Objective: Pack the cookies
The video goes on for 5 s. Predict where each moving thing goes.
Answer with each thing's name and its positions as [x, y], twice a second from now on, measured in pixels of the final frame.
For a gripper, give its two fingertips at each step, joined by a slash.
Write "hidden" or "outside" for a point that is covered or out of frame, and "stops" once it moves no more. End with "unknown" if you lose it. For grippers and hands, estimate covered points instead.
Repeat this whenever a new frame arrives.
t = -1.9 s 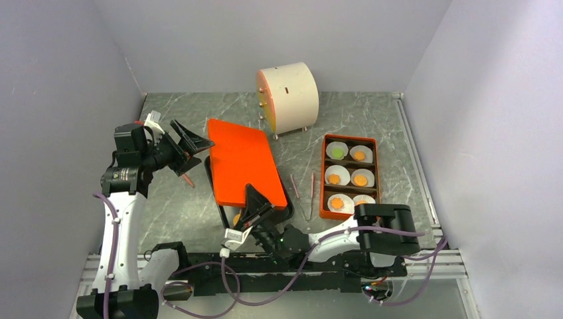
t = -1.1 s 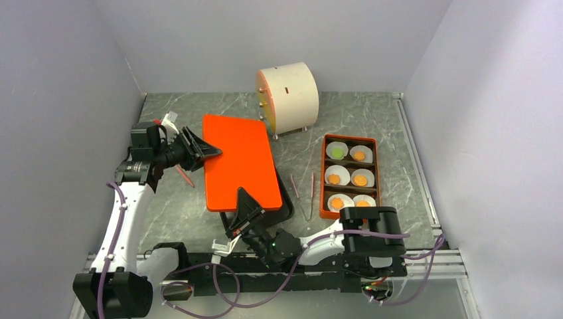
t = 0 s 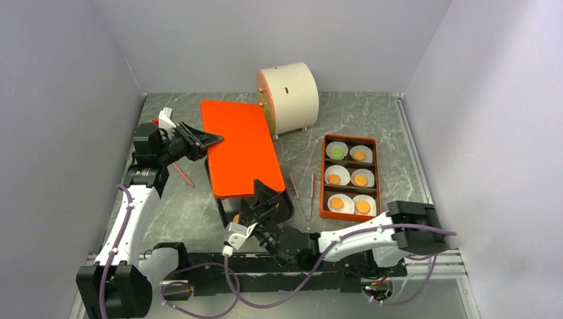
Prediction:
orange box lid: [240, 148] [241, 150] [246, 159] [263, 171] [282, 177] [294, 183] [312, 182] [331, 174] [341, 173] [341, 174] [339, 170]
orange cookie box with paper cups: [349, 178] [349, 178] [349, 178] [349, 178] [349, 178] [349, 178] [335, 177] [332, 177] stops
robot's left gripper: [221, 140]/[222, 137] [223, 143]/[223, 141] [227, 151]/[227, 148] [244, 161]/[244, 159] [267, 168]/[268, 167] [279, 173]/[280, 171] [298, 172]/[299, 170] [317, 165]/[318, 164] [326, 164]/[328, 163] [325, 165]/[327, 164] [323, 161]/[325, 159]
robot's right gripper: [240, 200]/[252, 181] [247, 230]/[258, 198] [277, 190]/[298, 166] [325, 144]/[353, 142] [367, 151]/[387, 166] [360, 165]/[380, 179] [345, 167]/[363, 179] [354, 153]/[373, 166] [358, 151]/[376, 165] [351, 161]/[368, 175] [348, 160]/[365, 174]

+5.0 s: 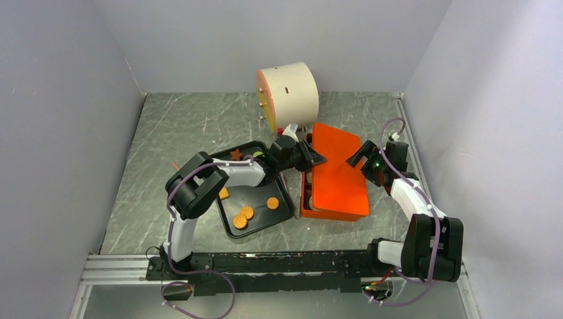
orange box lid: [339, 169] [334, 166] [328, 171] stops
robot's left gripper: [322, 160]/[325, 159] [315, 159]/[319, 156] [296, 162]/[307, 158] [294, 167]/[305, 164] [295, 172]/[302, 170] [290, 165]/[298, 163] [295, 144]/[303, 142] [294, 138]/[300, 136] [296, 140]/[300, 139] [291, 145]/[295, 143] [290, 142]/[301, 140]
robot's right gripper: [347, 160]/[364, 174] [343, 161]/[360, 174] [339, 163]/[356, 174] [337, 163]/[355, 173] [336, 163]/[355, 173] [339, 149]/[358, 160] [340, 132]/[356, 144] [340, 135]/[351, 143] [341, 136]/[349, 141] [341, 139]/[351, 145] [350, 141]/[363, 148]

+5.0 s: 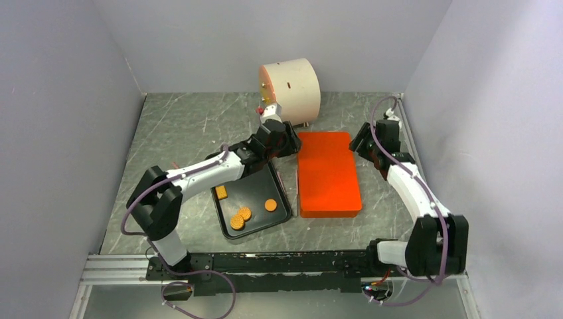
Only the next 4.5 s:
robot's left gripper: [291, 146]/[302, 144] [292, 199]/[304, 200] [294, 205]/[305, 206] [296, 206]/[306, 207] [290, 206]/[301, 206] [251, 158]/[264, 156] [173, 151]/[200, 145] [159, 160]/[190, 157] [154, 162]/[184, 158] [153, 162]/[184, 158]
robot's right gripper: [351, 144]/[364, 151] [354, 175]/[366, 181] [357, 195]/[366, 201] [360, 203]/[362, 205] [359, 202]/[362, 204] [371, 162]/[386, 170] [387, 150]/[414, 162] [389, 158]/[418, 170] stops

